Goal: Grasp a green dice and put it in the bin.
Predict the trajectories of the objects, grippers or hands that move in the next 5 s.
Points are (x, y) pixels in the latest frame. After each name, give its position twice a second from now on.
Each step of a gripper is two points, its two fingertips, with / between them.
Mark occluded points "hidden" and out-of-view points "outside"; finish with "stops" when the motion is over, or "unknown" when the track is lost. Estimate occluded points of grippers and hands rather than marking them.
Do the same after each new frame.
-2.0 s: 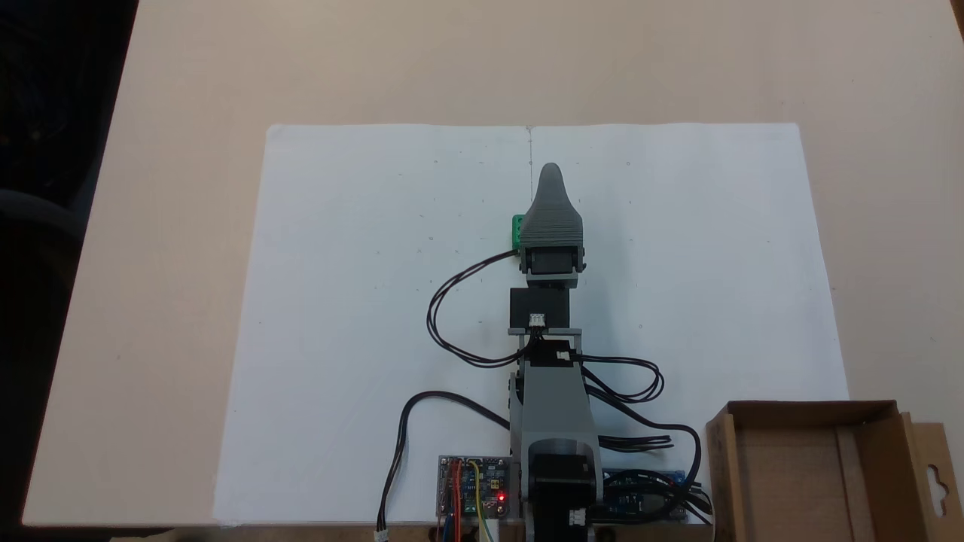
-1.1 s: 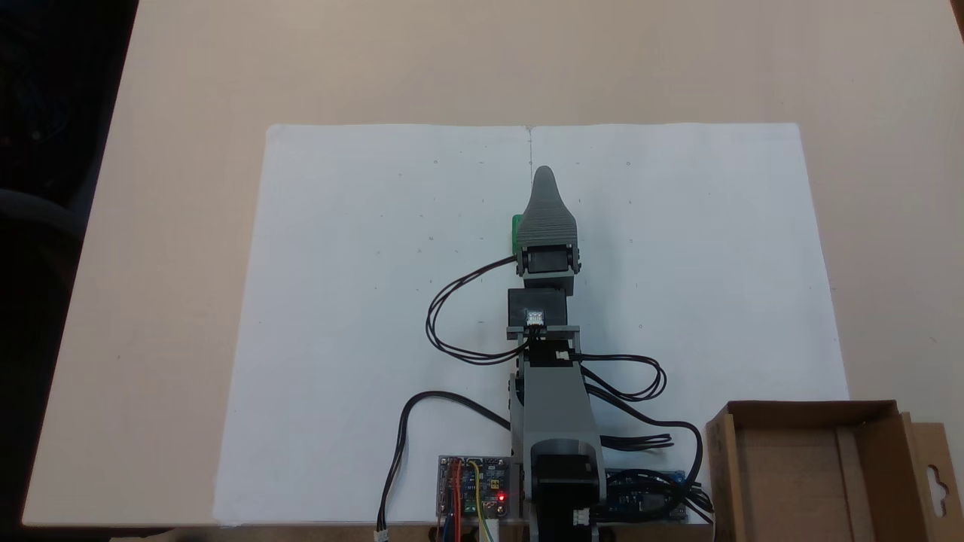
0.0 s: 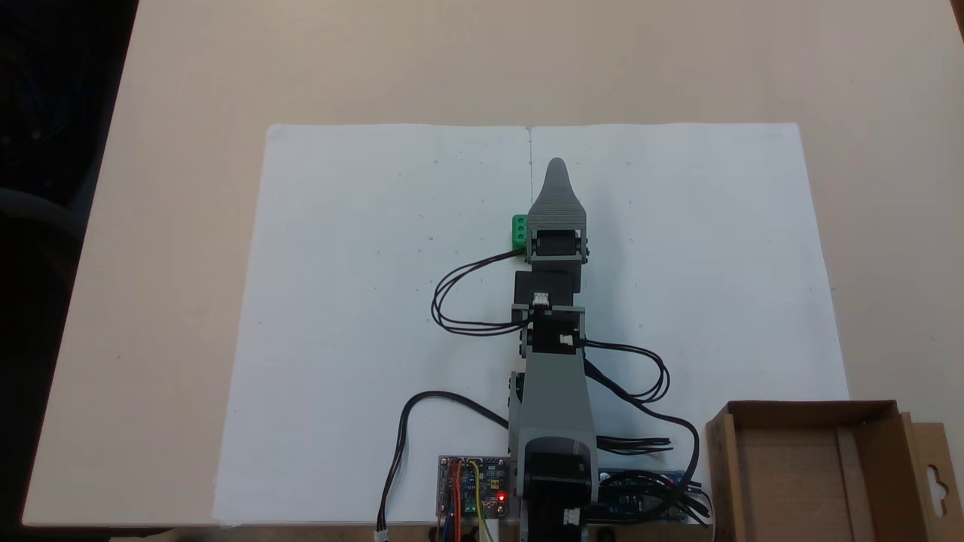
gripper: (557, 149)/(555, 182) (570, 116)/(565, 166) (545, 203)/(543, 257) (540, 210)/(538, 262) (547, 191)/(542, 241) (540, 186)/(534, 233) (526, 189)/(520, 234) (525, 197)/(519, 239) stops

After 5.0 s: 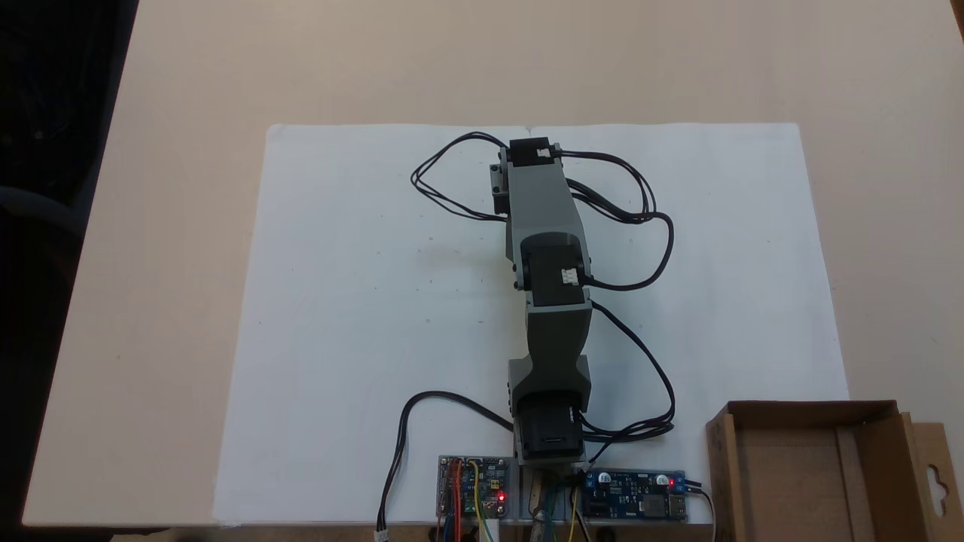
gripper: (529, 202)/(523, 241) (526, 219)/(523, 241) (617, 150)/(604, 174) (813, 200)/(784, 217) (910, 401)/(872, 407) (882, 471)/(847, 476) (912, 460)/(856, 470) outside/(906, 346) (816, 110)/(766, 158) (607, 117)/(589, 170) (555, 182)/(549, 228)

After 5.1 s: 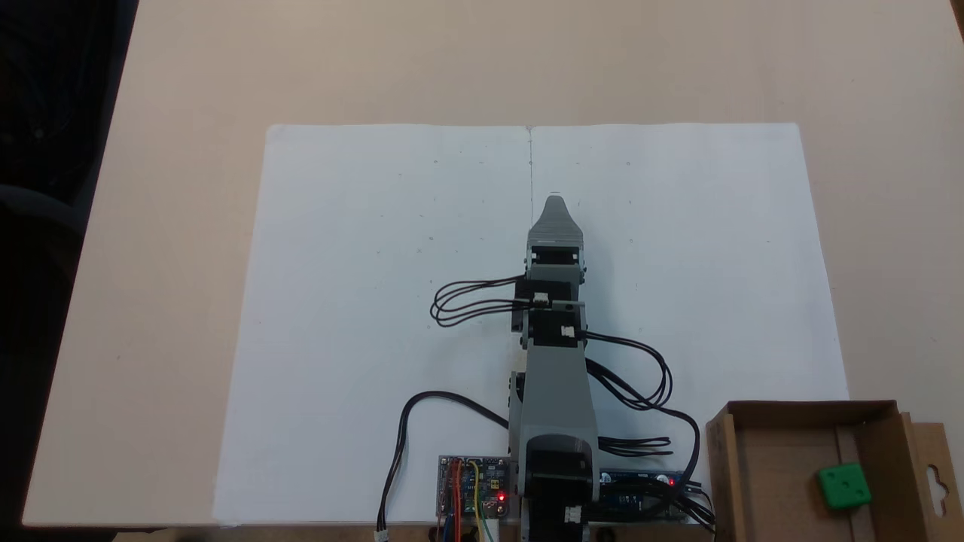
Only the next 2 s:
gripper: (553, 185)/(549, 230) (549, 188)/(547, 225) (553, 170)/(551, 197) (555, 167)/(553, 190) (553, 167)/(551, 190)

